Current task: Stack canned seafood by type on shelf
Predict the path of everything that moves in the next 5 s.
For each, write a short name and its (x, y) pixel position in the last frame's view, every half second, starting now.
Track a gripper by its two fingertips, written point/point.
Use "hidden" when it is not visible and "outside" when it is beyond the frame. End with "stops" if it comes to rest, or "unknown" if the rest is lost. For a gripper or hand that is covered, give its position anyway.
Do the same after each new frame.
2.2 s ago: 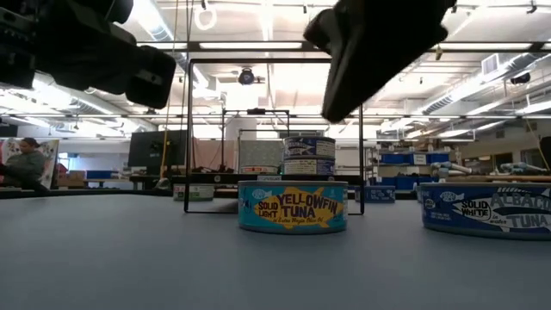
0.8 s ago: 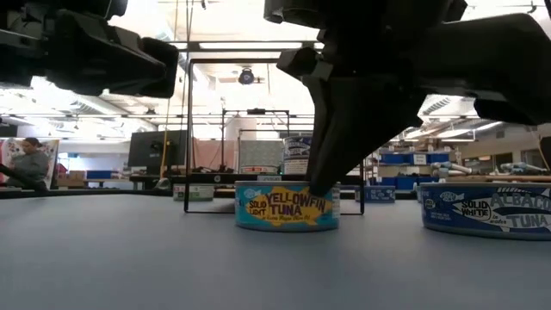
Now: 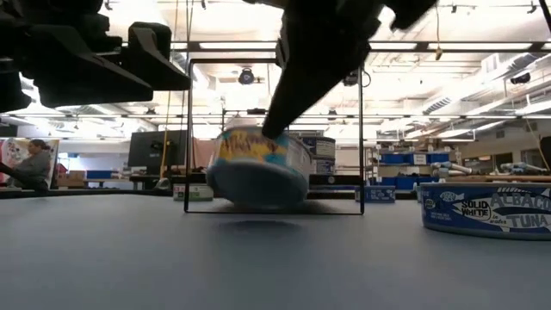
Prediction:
teal and yellow yellowfin tuna can: (259, 168) (226, 117) (214, 102) (202, 87) (201, 70) (203, 51) (205, 33) (218, 70) (229, 117) (240, 147) (248, 157)
robot's left gripper: (186, 83)/(149, 93) (198, 59)/(159, 76) (203, 65)/(169, 86) (193, 68)/(172, 81) (190, 13)/(172, 30) outside (197, 5)/(191, 17) (210, 60)/(207, 71) (223, 102)/(221, 112) (242, 134)/(239, 146) (244, 141)/(240, 158)
robot's right gripper: (269, 132)/(269, 132) (231, 75)/(231, 75) (220, 42)/(220, 42) (215, 37)/(215, 37) outside outside outside (300, 40)/(300, 40) (323, 59)/(323, 59) (330, 58)/(330, 58) (331, 58)/(331, 58)

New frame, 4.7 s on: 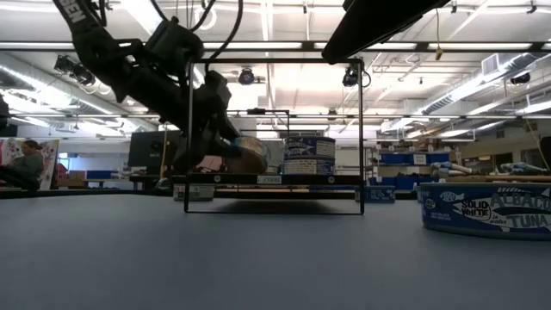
teal and yellow yellowfin tuna can: (245, 157) (250, 158) (252, 160) (251, 168) stops
robot's left gripper: (243, 143)/(240, 155) (244, 140)/(240, 159) (238, 148)/(236, 165) (231, 158)/(230, 171) (231, 154)/(231, 165) (229, 164)/(229, 164) (230, 162)/(230, 162) (212, 133)/(212, 133) (208, 94)/(208, 94) stops
robot's right gripper: (331, 58)/(331, 58) (332, 58)/(332, 58) (334, 57)/(334, 57) (337, 56)/(337, 57) (339, 56)/(339, 56) (347, 57)/(347, 57) (348, 56)/(348, 56) outside outside (362, 87)/(362, 87) (369, 149)/(370, 146)

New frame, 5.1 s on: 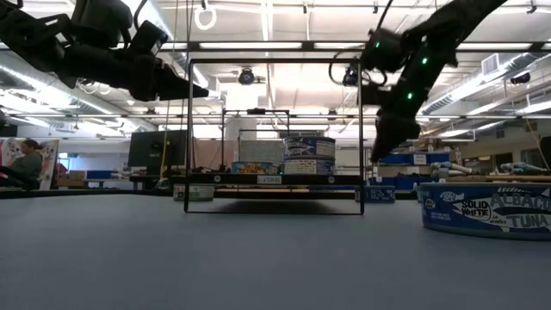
dark blue tuna can: (375, 195) (375, 195) (372, 176) (369, 157) (356, 130) (304, 83) (255, 92) (243, 112) (246, 132) (246, 138) (245, 152)
robot's right gripper: (371, 160)/(372, 156) (375, 193)/(375, 188) (377, 191)/(376, 190) (372, 157)/(372, 157) (362, 117)/(362, 117) (310, 63)/(310, 63) (253, 71)/(253, 71) (246, 102)/(246, 102) (248, 107)/(248, 107) (251, 113)/(251, 113) (248, 129)/(248, 129)

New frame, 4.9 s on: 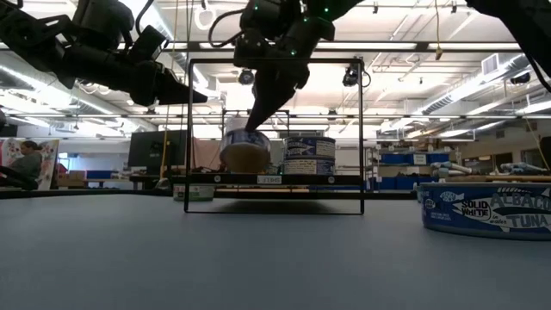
dark blue tuna can: (245, 152) (244, 153) (243, 155) (243, 156) (244, 158) (244, 162) (243, 166) (243, 169) (245, 169) (251, 169) (255, 169)
robot's left gripper: (207, 98)/(207, 98) (207, 98)/(207, 98) (206, 102)/(206, 102) (219, 127)/(219, 127) (219, 130)/(219, 130) (220, 128)/(220, 128) (219, 132)/(219, 132) (216, 161)/(216, 161) (221, 168)/(221, 168) (227, 161)/(227, 161) (223, 156)/(223, 156)
robot's right gripper: (248, 125)/(248, 125) (249, 136)/(249, 136) (244, 133)/(244, 133) (244, 130)/(244, 130) (248, 139)/(248, 139) (243, 137)/(243, 137) (246, 139)/(246, 139) (265, 100)/(265, 100) (300, 96)/(300, 96) (327, 116)/(327, 116) (335, 129)/(335, 129)

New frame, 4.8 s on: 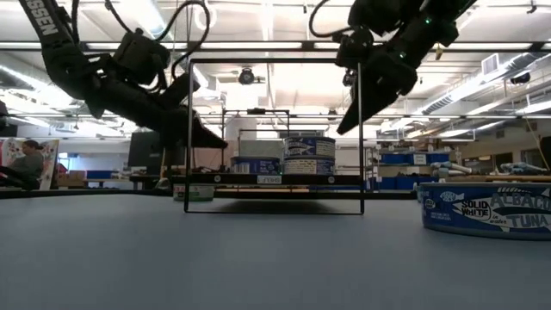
robot's left gripper: (227, 147)/(227, 147) (227, 169)/(227, 169) (233, 174)/(233, 175) (230, 176)/(230, 176) (233, 154)/(233, 154) (240, 149)/(240, 149) (244, 158)/(243, 158) (242, 160)/(242, 160) (236, 154)/(236, 154) (235, 120)/(235, 120) (222, 94)/(222, 94)
robot's right gripper: (338, 130)/(338, 130) (333, 128)/(333, 128) (339, 134)/(339, 134) (336, 146)/(336, 146) (342, 151)/(342, 151) (338, 147)/(338, 147) (338, 147)/(338, 147) (341, 150)/(341, 150) (342, 151)/(342, 151) (340, 128)/(340, 128) (371, 93)/(371, 94)

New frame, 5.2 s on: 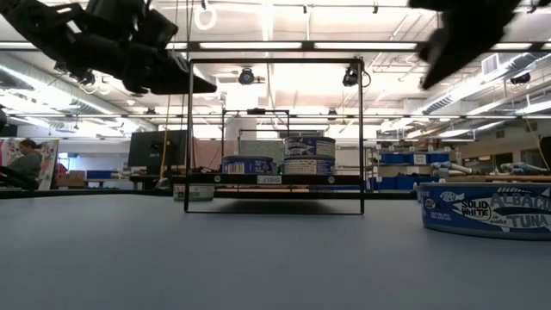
blue solid white albacore tuna can: (494, 211) (494, 211) (461, 212) (372, 213) (295, 216) (276, 219) (275, 219) (248, 213) (239, 202) (233, 191) (227, 180)
robot's left gripper: (216, 89)/(215, 89) (206, 59)/(206, 59) (180, 37)/(180, 36) (135, 36)/(134, 36) (134, 81)/(132, 81) (140, 70)/(138, 71) (136, 73)/(135, 73) (180, 106)/(167, 108) (211, 174)/(186, 194) (196, 194)/(194, 196) (202, 143)/(201, 143)
robot's right gripper: (422, 88)/(422, 88) (547, 159)/(546, 159) (526, 223)/(526, 223) (422, 227)/(422, 227) (341, 230)/(341, 230) (360, 182)/(359, 182) (399, 175)/(399, 175) (291, 210)/(291, 210) (287, 190)/(287, 190) (306, 193)/(304, 192) (379, 86)/(344, 77)

